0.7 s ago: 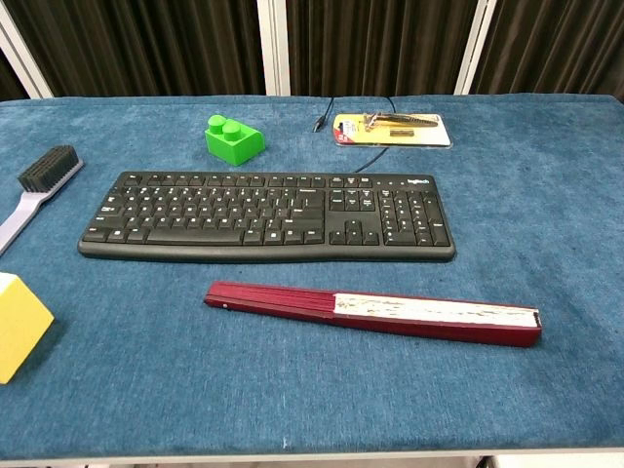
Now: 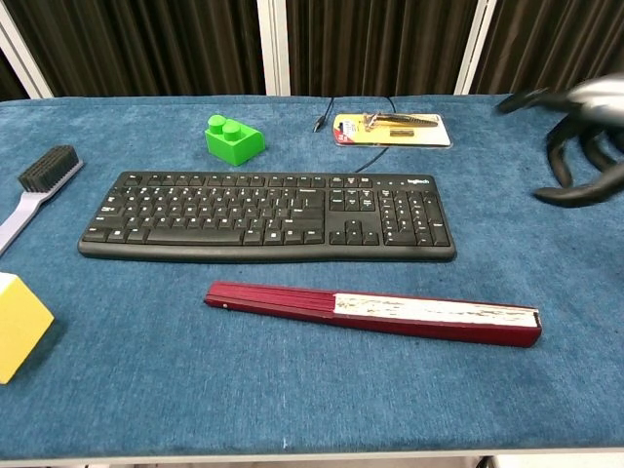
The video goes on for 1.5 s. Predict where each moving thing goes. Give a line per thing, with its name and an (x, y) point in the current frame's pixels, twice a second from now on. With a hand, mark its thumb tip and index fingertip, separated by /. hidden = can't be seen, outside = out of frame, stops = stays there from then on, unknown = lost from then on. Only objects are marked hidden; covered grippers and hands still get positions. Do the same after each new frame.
right robot hand: (536, 194)/(497, 109) (448, 207)/(404, 182) (430, 222)/(392, 205) (472, 147)/(438, 99)

